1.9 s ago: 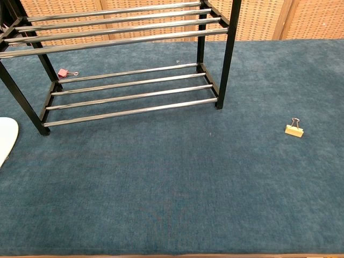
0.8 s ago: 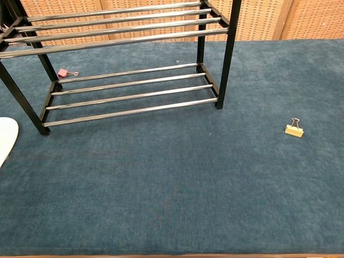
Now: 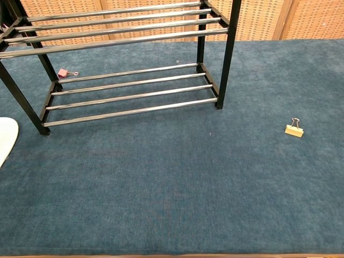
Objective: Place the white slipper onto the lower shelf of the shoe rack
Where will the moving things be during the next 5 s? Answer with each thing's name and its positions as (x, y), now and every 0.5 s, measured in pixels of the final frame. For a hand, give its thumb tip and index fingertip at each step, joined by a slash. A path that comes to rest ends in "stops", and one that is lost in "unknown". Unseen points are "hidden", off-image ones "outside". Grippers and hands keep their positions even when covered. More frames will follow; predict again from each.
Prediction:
white slipper: (6, 139) (6, 139) (7, 138) (9, 136) (12, 137) (15, 144) (21, 146) (37, 152) (66, 148) (92, 138) (100, 131)
five-fingered robot hand: outside outside outside outside outside outside outside (12, 153)/(27, 138) (62, 133)/(76, 121) (99, 122)/(109, 113) (106, 111)/(117, 104)

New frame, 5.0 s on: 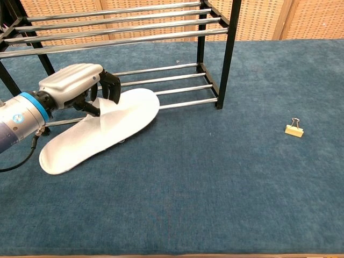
white slipper: (100, 131) (90, 121) (85, 118) (84, 111) (81, 109) (73, 109) (74, 106) stops
five-fingered robot hand: (106, 111)/(117, 104) (98, 100)/(105, 92) (92, 97)/(98, 89) (91, 90)/(96, 83) (85, 88)/(88, 82) (73, 88)/(75, 81) (78, 85)/(80, 79) (81, 82)/(83, 76) (79, 87)/(80, 76) (77, 89)/(78, 76) (76, 91)/(79, 79)

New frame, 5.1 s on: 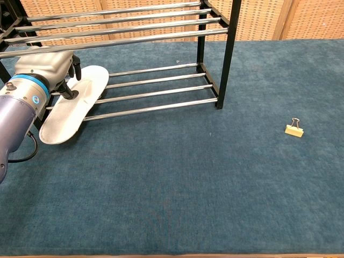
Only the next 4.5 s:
five-fingered robot hand: (76, 92)/(79, 80) (75, 93)/(78, 80) (76, 95)/(79, 83) (83, 99)/(87, 86) (100, 106)/(107, 91) (110, 118)/(119, 102) (97, 134)/(112, 116) outside outside outside

